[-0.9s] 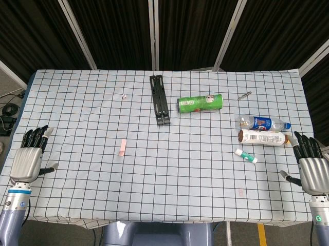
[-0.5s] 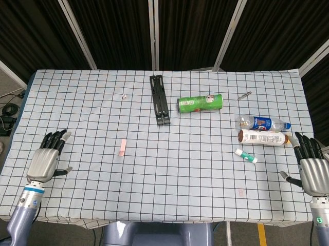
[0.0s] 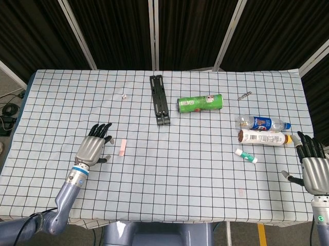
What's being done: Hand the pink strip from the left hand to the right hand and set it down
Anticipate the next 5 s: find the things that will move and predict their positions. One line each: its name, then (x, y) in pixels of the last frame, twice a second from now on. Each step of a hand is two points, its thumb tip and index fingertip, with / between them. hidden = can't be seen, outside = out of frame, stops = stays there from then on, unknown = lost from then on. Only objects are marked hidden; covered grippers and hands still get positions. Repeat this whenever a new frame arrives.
pink sticky note pad: (123, 148) (123, 148) (123, 148) (124, 147) (141, 138) (157, 135) (170, 134) (172, 134) (175, 136) (177, 138) (178, 139)
pink paper strip: (123, 148) (123, 148) (123, 148) (124, 147) (141, 138) (157, 135) (170, 134) (172, 134) (175, 136) (177, 138) (178, 139)
left robot hand: (109, 156)/(113, 142) (117, 154)/(120, 145) (120, 152)/(122, 146) (122, 149)/(123, 146) (135, 138)/(137, 135) (155, 131)/(156, 128) (166, 128)/(168, 126) (170, 129)/(171, 126) (173, 131)/(174, 128) (174, 133)/(175, 130) (176, 134)/(177, 131)
right robot hand: (283, 172)/(291, 135) (282, 171)/(291, 135) (283, 171)/(291, 135) (281, 171)/(289, 135) (252, 166)/(251, 129) (212, 152)/(211, 127) (188, 147)/(189, 129) (182, 142)/(183, 130) (183, 141)/(184, 133) (184, 142)/(184, 136) (184, 142)/(184, 139)

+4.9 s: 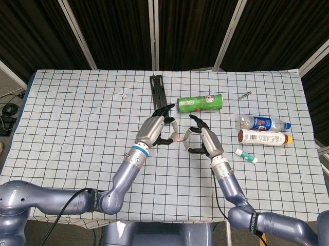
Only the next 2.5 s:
pink sticky note pad: (178, 138) (179, 139) (180, 138) (179, 135) (161, 129) (111, 128)
pink paper strip: (178, 138) (179, 139) (181, 140) (183, 142) (188, 150) (191, 159)
left robot hand: (175, 134)/(176, 131) (178, 134)/(179, 132) (178, 133)/(179, 131) (177, 131)/(178, 128) (158, 127)/(158, 123) (105, 133)/(103, 122)
right robot hand: (184, 142)/(184, 139) (184, 142)/(184, 140) (185, 144)/(185, 141) (186, 146)/(186, 143) (190, 149)/(191, 142) (194, 155)/(196, 131)

